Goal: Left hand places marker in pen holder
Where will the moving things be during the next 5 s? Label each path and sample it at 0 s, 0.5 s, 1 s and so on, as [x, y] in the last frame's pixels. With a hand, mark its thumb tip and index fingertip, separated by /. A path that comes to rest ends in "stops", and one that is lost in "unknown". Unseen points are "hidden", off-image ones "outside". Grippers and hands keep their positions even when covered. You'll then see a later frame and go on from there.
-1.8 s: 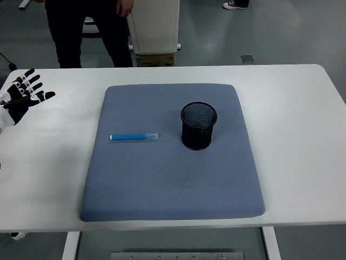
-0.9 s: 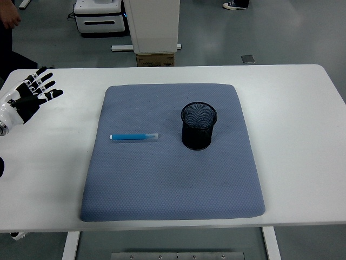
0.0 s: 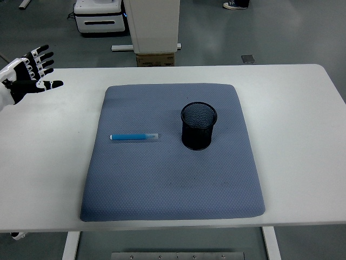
black and white robot hand: [63, 83]/[53, 69] [96, 105]/[97, 74] [112, 117]/[122, 79] [115, 138]/[136, 103] [115, 149]/[143, 119] [117, 150]/[147, 122] [119, 151]/[150, 124] [119, 153]/[151, 127] [119, 153]/[150, 131] [124, 151]/[148, 136] [127, 149]/[146, 138]

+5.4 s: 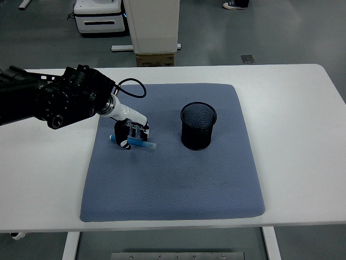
black and white robot hand: [129, 149]/[145, 140] [131, 148]/[144, 142] [130, 148]/[143, 143] [130, 147]/[141, 144] [130, 144]/[140, 141] [130, 142]/[139, 140] [130, 142]/[139, 141] [129, 141]/[139, 141] [128, 143]/[139, 142] [131, 145]/[142, 144] [132, 147]/[144, 145]

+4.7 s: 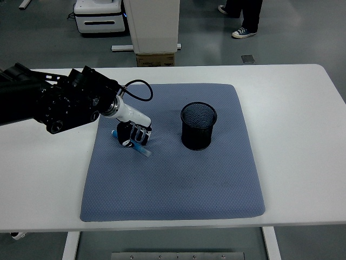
blue marker: [131, 144] [131, 144] [131, 144] [132, 141] [131, 135] [136, 127] [131, 124] [130, 130] [127, 134] [125, 134] [124, 135]
black and white robot hand: [132, 146]/[143, 145] [132, 148]/[144, 146] [132, 148]/[143, 146] [131, 146]/[142, 144] [130, 139]/[142, 137] [137, 132]/[148, 128] [140, 125]/[145, 128] [137, 134]/[144, 135] [133, 139]/[143, 136] [130, 139]/[141, 137] [125, 139]/[136, 137]

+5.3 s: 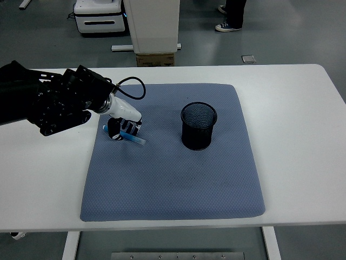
blue marker: [124, 135] [124, 135] [126, 133] [129, 130] [135, 123] [144, 112] [159, 101] [179, 101] [198, 101] [213, 103] [221, 107]
black and white robot hand: [122, 139]/[133, 136] [123, 139]/[133, 136] [126, 137]/[135, 134] [129, 134]/[138, 131] [135, 127]/[144, 124] [144, 116]/[152, 113] [159, 105]/[168, 100] [177, 105]/[188, 99] [194, 105]/[207, 98] [209, 108]/[221, 99] [218, 111]/[229, 101]

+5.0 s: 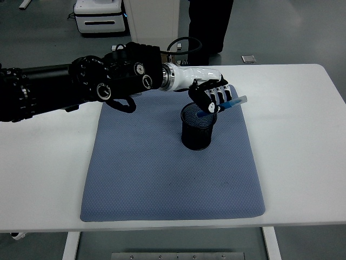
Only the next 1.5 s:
blue marker: [222, 107] [209, 120] [200, 125] [199, 125]
black and white robot hand: [218, 111]/[229, 101] [186, 98]/[196, 74] [132, 75]/[129, 34] [73, 67]/[56, 54]

